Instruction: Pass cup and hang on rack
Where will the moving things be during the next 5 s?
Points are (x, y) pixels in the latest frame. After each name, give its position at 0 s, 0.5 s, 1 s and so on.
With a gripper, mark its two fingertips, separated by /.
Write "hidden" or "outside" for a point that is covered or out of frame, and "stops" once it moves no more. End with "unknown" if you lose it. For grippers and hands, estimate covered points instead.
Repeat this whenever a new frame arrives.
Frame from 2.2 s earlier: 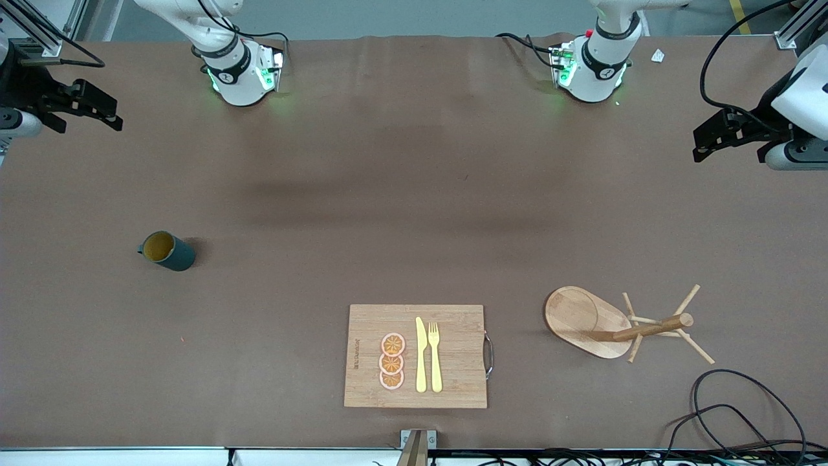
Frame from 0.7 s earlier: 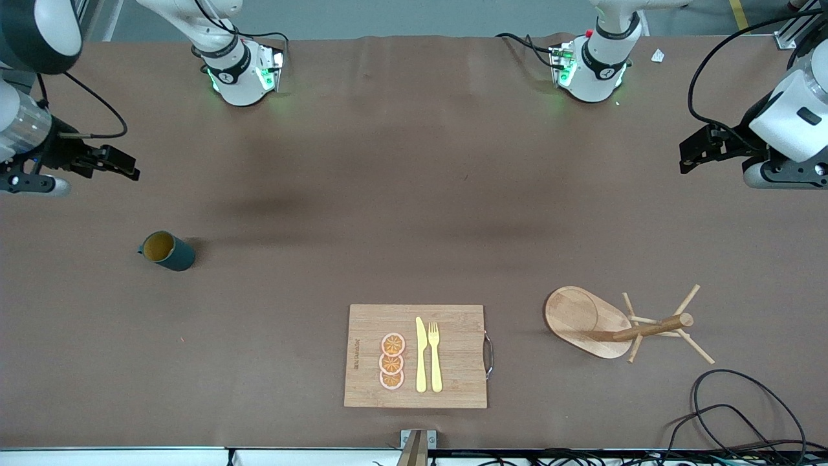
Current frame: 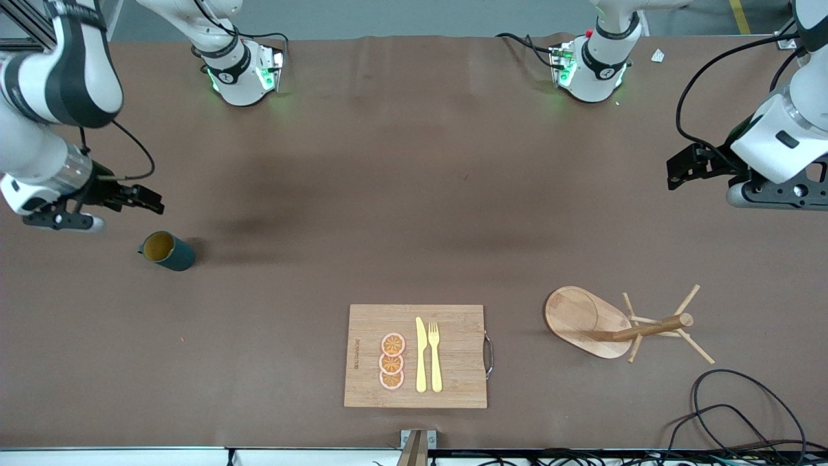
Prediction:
teal mug: (168, 251) (168, 251) (168, 251) (168, 251) (168, 252) (165, 255) (208, 239) (251, 223) (295, 209) (358, 217) (401, 224)
robot's left gripper: (671, 185)/(727, 188) (668, 190)/(724, 193) (667, 192)/(722, 195) (667, 192)/(722, 195) (661, 195)/(716, 198) (658, 196)/(713, 198) (658, 196)/(713, 198) (656, 195)/(710, 198) (657, 195)/(712, 198) (649, 198)/(703, 199) (616, 209)/(668, 207)
robot's right gripper: (121, 207)/(159, 209) (148, 234)/(184, 236) (154, 245)/(187, 249) (164, 251)/(189, 254) (166, 255)/(179, 256) (173, 256)/(175, 256) (185, 249)/(186, 250) (221, 237)/(223, 237) (314, 213)/(315, 214) (393, 203)/(394, 204) (408, 237)/(409, 239)

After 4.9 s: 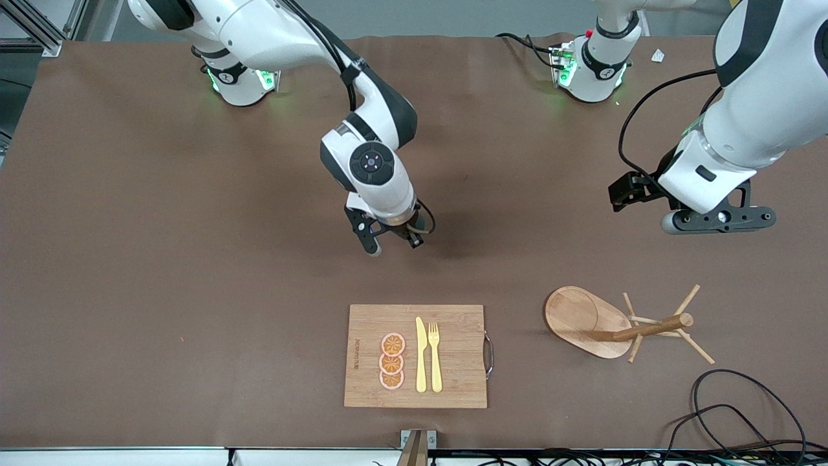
robot's left gripper: (616, 207)/(668, 205) (621, 213)/(672, 209) (622, 217)/(672, 207) (621, 222)/(669, 212) (627, 222)/(675, 211) (626, 221)/(674, 210) (623, 217)/(672, 207) (601, 209)/(653, 202) (596, 207)/(648, 200) (513, 193)/(563, 181) (439, 188)/(480, 169)
robot's right gripper: (410, 231)/(411, 233) (394, 236)/(395, 238) (396, 245)/(396, 247) (401, 251)/(402, 253) (408, 246)/(409, 250) (408, 236)/(411, 261) (408, 235)/(412, 267) (397, 228)/(406, 262) (354, 230)/(380, 259) (276, 230)/(313, 246) (173, 203)/(219, 209)

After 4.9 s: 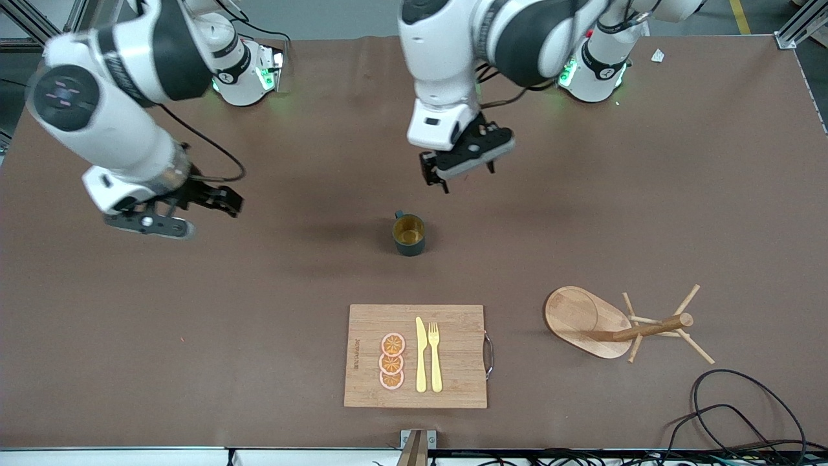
teal mug: (409, 234) (409, 234) (409, 234) (409, 234) (409, 234) (411, 235) (413, 239) (411, 242) (409, 241) (417, 241) (486, 261)
robot's left gripper: (449, 190)/(491, 171) (402, 181)/(436, 162) (396, 187)/(426, 172) (388, 203)/(420, 193) (388, 216)/(420, 209) (395, 231)/(426, 224) (401, 231)/(420, 227) (401, 231)/(409, 230) (383, 222)/(390, 219) (398, 225)/(406, 220) (471, 246)/(477, 239)
robot's right gripper: (190, 206)/(235, 213) (91, 198)/(139, 197) (62, 197)/(111, 191) (97, 180)/(145, 174) (88, 160)/(138, 155) (89, 166)/(139, 160) (90, 167)/(140, 162) (85, 165)/(135, 160) stops

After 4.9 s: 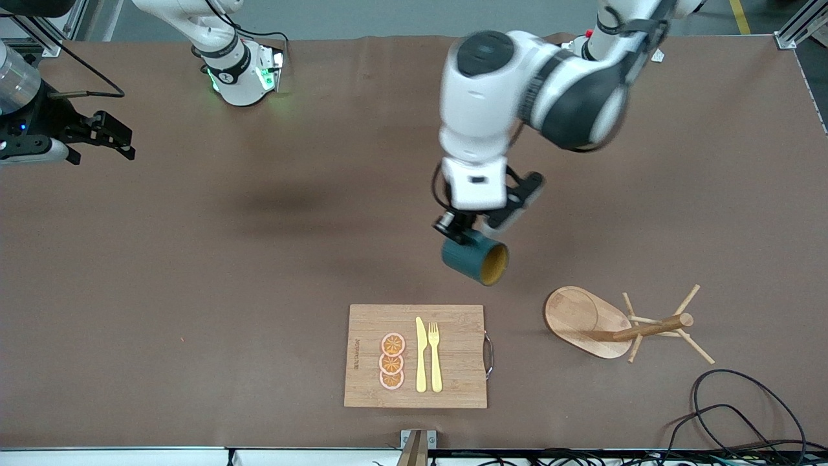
teal mug: (475, 256) (545, 284) (578, 299) (596, 311) (600, 313) (617, 316) (627, 316) (636, 316) (633, 322) (632, 327) (634, 330)
robot's left gripper: (457, 241)/(464, 234) (539, 275)/(543, 266) (585, 294)/(584, 283) (607, 311)/(605, 300) (612, 314)/(609, 303) (627, 317)/(625, 306) (637, 317)/(634, 306) (648, 316)/(646, 306) (647, 327)/(641, 292) (624, 308)/(631, 266) (634, 255)/(672, 232)

